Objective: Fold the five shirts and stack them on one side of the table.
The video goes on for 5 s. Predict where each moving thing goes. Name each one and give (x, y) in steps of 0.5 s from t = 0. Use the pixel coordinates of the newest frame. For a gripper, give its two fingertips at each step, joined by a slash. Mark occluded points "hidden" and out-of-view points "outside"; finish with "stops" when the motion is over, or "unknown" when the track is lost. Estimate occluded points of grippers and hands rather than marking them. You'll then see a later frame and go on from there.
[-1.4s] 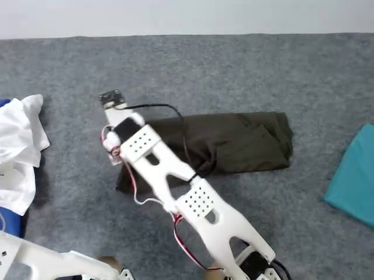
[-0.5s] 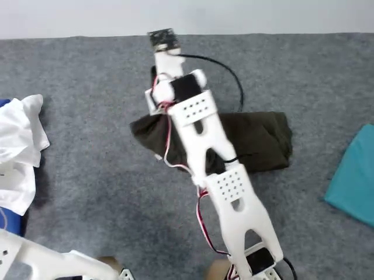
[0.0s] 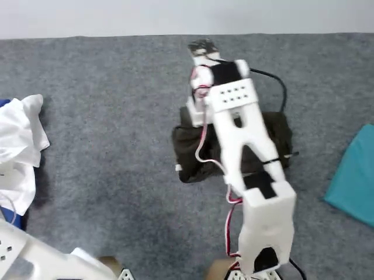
dark olive shirt: (233, 143) (237, 143) (242, 143) (246, 143) (246, 143) (246, 143) (246, 143) (248, 143) (249, 143) stops
right gripper: (205, 116)/(210, 114) (225, 120)/(231, 118) (245, 123)/(252, 122) (257, 127)/(267, 125) (247, 136)/(265, 130) (273, 144)/(287, 141) (262, 132)/(274, 128) (266, 142)/(274, 139) (264, 138)/(270, 135) (269, 157)/(275, 155) (274, 148)/(280, 147)

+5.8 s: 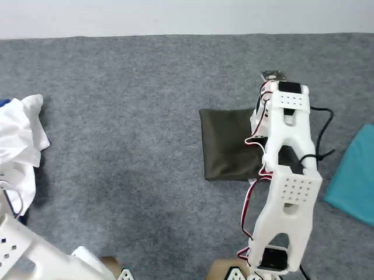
dark olive shirt: (251, 143) (247, 138) (248, 128) (248, 122) (248, 120) (248, 120) (247, 120) (261, 121) (309, 138) (352, 154) (355, 163)
right gripper: (264, 149)/(269, 148) (266, 144)/(271, 142) (267, 131)/(271, 128) (264, 121)/(269, 119) (259, 113)/(269, 116) (251, 119)/(266, 125) (250, 128)/(260, 131) (269, 125)/(273, 127) (314, 128)/(318, 129) (368, 146)/(372, 148) outside

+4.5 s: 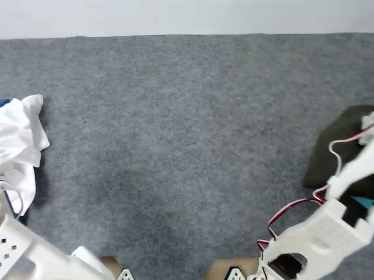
dark olive shirt: (352, 154) (355, 163) (358, 171) (361, 178) (360, 180) (359, 181) stops
left gripper: outside outside outside outside outside outside outside outside outside (0, 194)/(11, 194) (1, 186)/(14, 187)
right gripper: (368, 146)/(372, 148) outside outside outside outside outside (351, 164)/(360, 166) (358, 159)/(367, 161) (360, 142)/(369, 145) (346, 135)/(354, 138) (320, 176)/(327, 178)

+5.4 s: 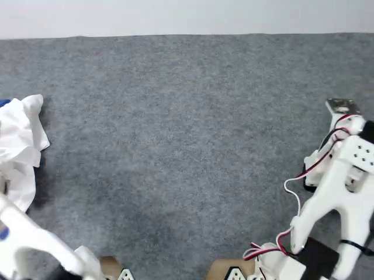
white shirt: (18, 152) (18, 149) (34, 138) (79, 142) (114, 146) (112, 145) (112, 145) (108, 142) (103, 138) (98, 133) (98, 136)
left gripper: (0, 181)/(6, 184) (0, 167)/(4, 168) (18, 128)/(21, 129) (63, 135)/(66, 137) (87, 141)/(92, 143) (57, 129)/(70, 132) (85, 130)/(106, 140) (96, 128)/(114, 139) (75, 113)/(87, 121) (55, 99)/(60, 103) (42, 113)/(50, 116)
right gripper: (314, 185)/(320, 187) (313, 188)/(319, 190) (313, 188)/(319, 190) (301, 178)/(307, 178) (286, 170)/(293, 169) (277, 170)/(282, 168) (276, 170)/(282, 168) (276, 170)/(282, 168) (276, 171)/(282, 169) (276, 171)/(282, 169) (271, 173)/(277, 171)

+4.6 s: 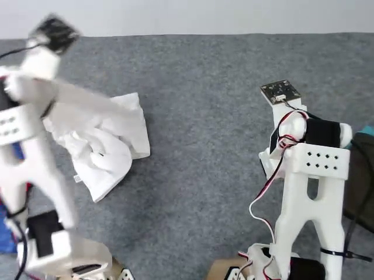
white shirt: (97, 132) (98, 138) (99, 143) (100, 146) (100, 146) (100, 147) (102, 147) (103, 144) (88, 131) (60, 129) (74, 127)
left gripper: (51, 96)/(55, 99) (40, 117)/(49, 121) (29, 138)/(42, 142) (22, 131)/(45, 135) (44, 139)/(68, 142) (50, 143)/(71, 146) (64, 149)/(75, 152) (71, 142)/(76, 143) (50, 104)/(55, 105) (2, 80)/(9, 80) (22, 56)/(31, 58)
right gripper: (276, 171)/(282, 169) (270, 174)/(275, 171) (263, 176)/(269, 173) (260, 179)/(265, 176) (255, 185)/(261, 182) (255, 185)/(261, 182) (255, 181)/(260, 178) (255, 177)/(261, 174) (257, 170)/(262, 167) (257, 163)/(262, 159) (260, 165)/(265, 162)

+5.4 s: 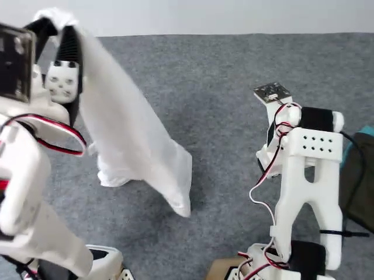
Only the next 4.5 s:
white shirt: (129, 129) (122, 148) (115, 166) (115, 166) (115, 166) (114, 165) (112, 164) (117, 152) (150, 111) (163, 107)
left gripper: (53, 22)/(66, 26) (40, 88)/(49, 91) (27, 155)/(32, 156) (33, 163)/(37, 164) (35, 165)/(39, 167) (36, 166)/(40, 167) (36, 167)/(41, 168) (25, 142)/(30, 143) (27, 90)/(33, 92) (29, 87)/(35, 88)
right gripper: (271, 174)/(277, 171) (238, 184)/(243, 181) (206, 194)/(210, 190) (174, 210)/(183, 197) (166, 213)/(178, 197) (169, 207)/(177, 196) (172, 199)/(176, 195) (202, 124)/(206, 121) (263, 65)/(268, 62) (297, 61)/(303, 57)

